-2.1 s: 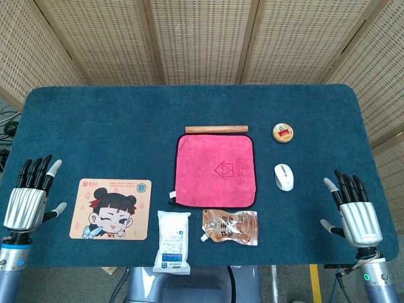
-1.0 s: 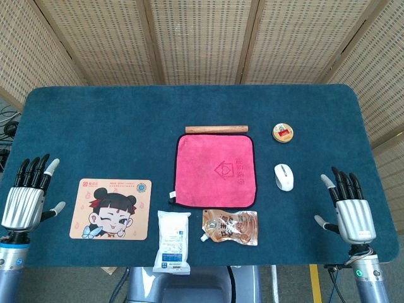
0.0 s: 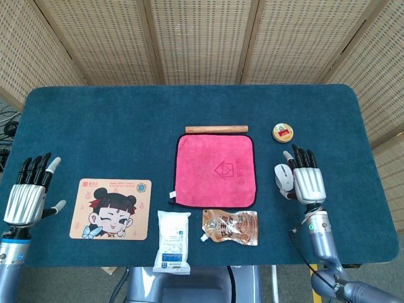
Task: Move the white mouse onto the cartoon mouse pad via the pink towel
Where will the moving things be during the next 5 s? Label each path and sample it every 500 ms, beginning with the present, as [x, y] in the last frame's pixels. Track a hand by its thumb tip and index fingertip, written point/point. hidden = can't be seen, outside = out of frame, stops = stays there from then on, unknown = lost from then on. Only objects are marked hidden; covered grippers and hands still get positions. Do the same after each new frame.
white computer mouse: [284, 177] [284, 177] [284, 177] [285, 177] [287, 175] [291, 173] [295, 170] [299, 166] stops
left robot hand: [64, 201]/[59, 158] [65, 201]/[61, 158] [68, 201]/[64, 159] [70, 202]/[67, 159] [71, 202]/[71, 160] [72, 202]/[71, 160] [73, 202]/[72, 160] stops
right robot hand: [281, 191]/[284, 152] [282, 187]/[287, 148] [278, 186]/[284, 147] [276, 184]/[282, 147] [279, 182]/[287, 146] [285, 179]/[293, 143] [292, 176]/[300, 141] [298, 174]/[307, 139] [302, 173]/[310, 138] [304, 172]/[308, 140] [305, 173]/[309, 143]

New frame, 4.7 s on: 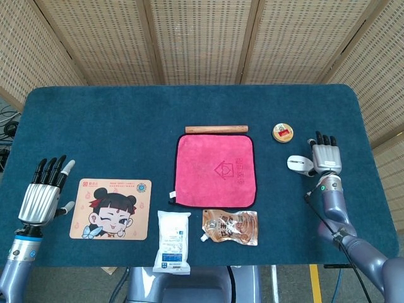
white computer mouse: [301, 165] [301, 165] [301, 165] [301, 164] [300, 163] [300, 162] [299, 160] [297, 159] [286, 161] [263, 165] [238, 171]
left robot hand: [74, 203]/[74, 161] [74, 203]/[75, 162] [76, 203]/[77, 162] [76, 203]/[79, 163] stops
right robot hand: [305, 172]/[309, 141] [306, 173]/[310, 144] [304, 173]/[308, 147] [304, 172]/[307, 148] [302, 172]/[306, 149] [301, 171]/[305, 150] [301, 169]/[304, 149] [300, 168]/[302, 147] [288, 170]/[291, 149] [265, 175]/[267, 152] [238, 181]/[240, 157]

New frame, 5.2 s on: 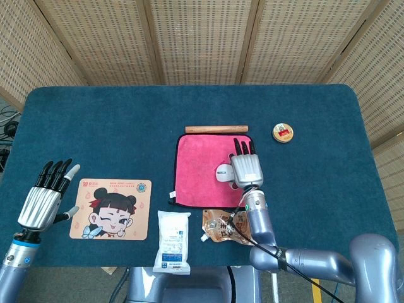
white computer mouse: [230, 173] [218, 182] [210, 183] [216, 182] stops
left robot hand: [78, 207]/[79, 166] [79, 208]/[81, 166] [78, 207]/[80, 166] [80, 208]/[82, 167] [81, 209]/[83, 168] [83, 210]/[87, 169] [87, 210]/[91, 170] [100, 204]/[107, 163] [126, 187]/[142, 148] [150, 185]/[172, 150] [177, 191]/[199, 155]
right robot hand: [230, 183]/[231, 160] [218, 192]/[217, 169] [209, 193]/[208, 170] [219, 192]/[219, 164] [240, 189]/[240, 151] [285, 189]/[289, 149] [324, 203]/[337, 163] [337, 209]/[353, 169] [338, 212]/[354, 169] [340, 210]/[358, 167] [342, 210]/[362, 166]

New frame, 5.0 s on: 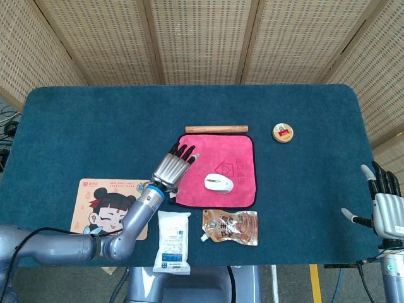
white computer mouse: [218, 183] [218, 183] [218, 183] [218, 183] [218, 183] [218, 183] [218, 183] [217, 182] [209, 176] [189, 170] [160, 175]
left robot hand: [177, 191]/[199, 155] [198, 192]/[215, 158] [206, 191]/[222, 160] [210, 192]/[225, 162] [215, 193]/[230, 166] [215, 193]/[229, 168] [215, 192]/[227, 169] [213, 190]/[226, 168] [205, 185]/[219, 162] [181, 180]/[198, 157] [150, 185]/[169, 164]

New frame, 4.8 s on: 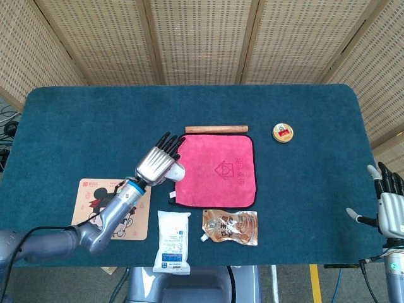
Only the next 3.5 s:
white computer mouse: [171, 169] [143, 184] [119, 198] [113, 206] stops
left robot hand: [162, 181]/[179, 157] [133, 193]/[153, 175] [109, 204]/[131, 192] [103, 209]/[129, 206] [101, 210]/[131, 211] [100, 209]/[136, 209] [99, 203]/[140, 194] [100, 196]/[139, 177]
right robot hand: [347, 209]/[369, 166] [344, 210]/[364, 167] [342, 211]/[361, 168] stops

